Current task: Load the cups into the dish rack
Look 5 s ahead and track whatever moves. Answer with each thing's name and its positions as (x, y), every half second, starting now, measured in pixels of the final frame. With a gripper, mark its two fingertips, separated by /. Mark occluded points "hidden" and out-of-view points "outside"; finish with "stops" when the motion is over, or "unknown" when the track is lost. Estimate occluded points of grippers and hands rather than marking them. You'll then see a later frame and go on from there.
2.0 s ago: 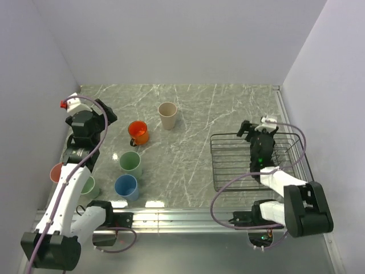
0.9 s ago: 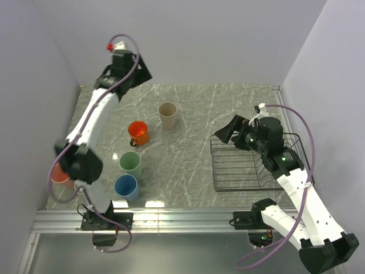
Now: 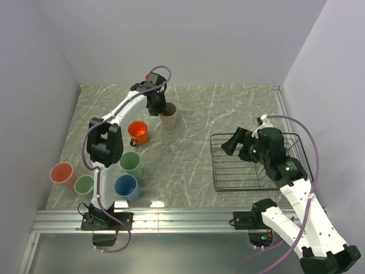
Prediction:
beige cup: (168, 116) (172, 108) (178, 101) (181, 111) (181, 109) (182, 113) (179, 112) (176, 109) (178, 112) (181, 113) (210, 102)
robot's left gripper: (158, 115)/(165, 114) (163, 108)/(164, 108) (168, 97)/(169, 97) (171, 113)/(171, 113) (172, 109)/(172, 109) (173, 116)/(173, 116) (170, 114)/(170, 114) (167, 111)/(167, 111) (170, 113)/(170, 113) (169, 117)/(169, 116) (159, 134)/(167, 128)
robot's right gripper: (223, 145)/(239, 151) (221, 143)/(238, 147) (208, 122)/(213, 127) (208, 114)/(203, 122) (197, 110)/(195, 119) (190, 104)/(188, 112) (190, 103)/(187, 113) (191, 107)/(189, 116) (191, 106)/(188, 115) (189, 106)/(187, 115) (217, 96)/(220, 105)

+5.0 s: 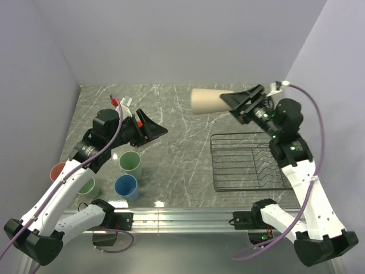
beige cup: (212, 101) (265, 118) (287, 143) (291, 157) (288, 157) (289, 155) stops
orange mug with black handle: (139, 133) (139, 133) (139, 133) (139, 133) (139, 133) (139, 133) (139, 133) (139, 133) (139, 133) (139, 132) (142, 121)
robot's left gripper: (158, 135)/(167, 130) (149, 148)/(161, 142) (150, 150)/(162, 146) (151, 150)/(163, 145) (152, 150)/(163, 145) (153, 150)/(165, 145) (146, 143)/(160, 138) (126, 135)/(140, 129) (124, 133)/(135, 129) (131, 134)/(132, 134) (132, 122)/(132, 122)
robot's right gripper: (222, 95)/(226, 104) (275, 109)/(286, 123) (297, 140)/(308, 153) (300, 145)/(308, 159) (295, 146)/(304, 161) (297, 139)/(307, 158) (290, 115)/(301, 135) (224, 128)/(240, 138) (218, 142)/(234, 150) (221, 149)/(238, 156) (218, 147)/(233, 154)

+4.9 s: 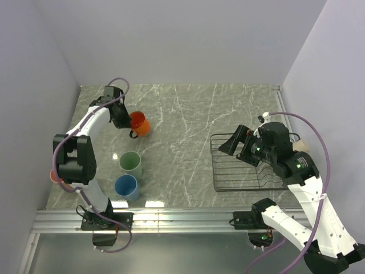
orange mug with black handle: (139, 124) (159, 100) (178, 105) (185, 105) (188, 102) (193, 105) (217, 103) (233, 130) (228, 142) (223, 149) (223, 150)
robot's left gripper: (131, 126)/(131, 126) (154, 103)/(154, 103) (176, 110)/(176, 110) (184, 111)/(184, 111) (189, 109)/(189, 109) (192, 113)/(193, 110) (179, 138)/(187, 129) (152, 142)/(164, 136) (139, 145)/(152, 139) (132, 146)/(145, 141) (129, 147)/(142, 141)
robot's right gripper: (220, 148)/(236, 155) (200, 129)/(208, 137) (186, 123)/(192, 129) (186, 121)/(192, 122) (188, 115)/(190, 116) (192, 116)/(193, 117) (214, 117)/(216, 118) (233, 140)/(235, 141) (227, 158)/(229, 159) (223, 158)/(225, 159) (220, 159)/(223, 159)

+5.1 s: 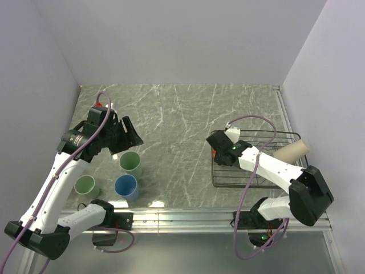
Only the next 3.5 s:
light green cup: (131, 164) (131, 164) (131, 164) (131, 164) (137, 158) (153, 131) (173, 112) (172, 110)
robot's left gripper: (128, 147)/(142, 141) (127, 148)/(141, 142) (121, 154)/(134, 148) (113, 159)/(126, 154) (126, 162)/(126, 162) (143, 133)/(143, 133) (159, 115)/(159, 115) (159, 111)/(159, 111)
robot's right gripper: (220, 159)/(223, 159) (213, 155)/(228, 158) (218, 138)/(234, 143) (228, 151)/(244, 156) (229, 153)/(246, 158) (202, 139)/(218, 142) (180, 122)/(189, 125) (182, 112)/(188, 115)

